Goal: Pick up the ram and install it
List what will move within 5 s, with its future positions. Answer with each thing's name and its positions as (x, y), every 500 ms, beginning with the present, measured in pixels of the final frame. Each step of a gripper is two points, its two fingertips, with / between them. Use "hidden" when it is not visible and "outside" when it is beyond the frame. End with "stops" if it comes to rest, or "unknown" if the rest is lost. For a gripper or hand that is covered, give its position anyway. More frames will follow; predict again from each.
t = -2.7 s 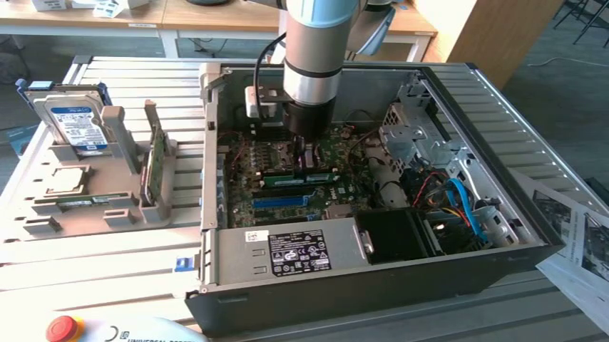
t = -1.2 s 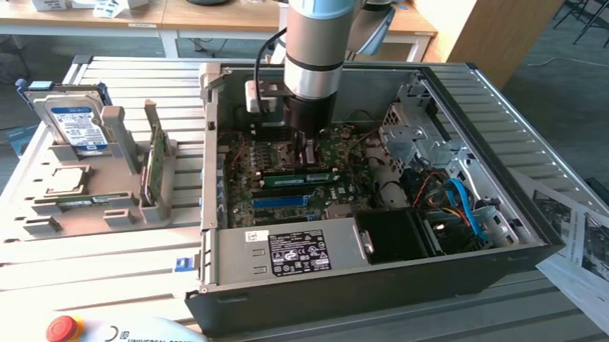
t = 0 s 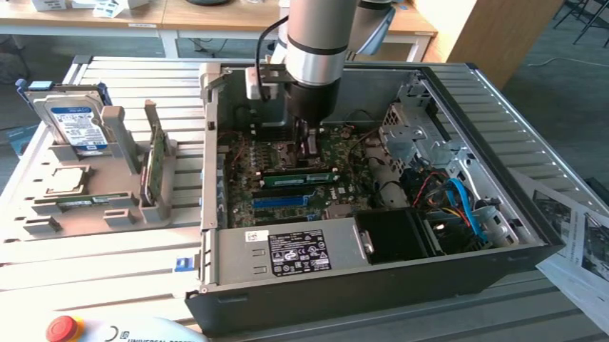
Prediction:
gripper: (299, 166)/(299, 166) (300, 161)/(300, 161) (300, 156)/(300, 156) (301, 150)/(301, 151) (302, 144)/(302, 145) (302, 139)/(302, 139) (302, 135)/(302, 135) stops

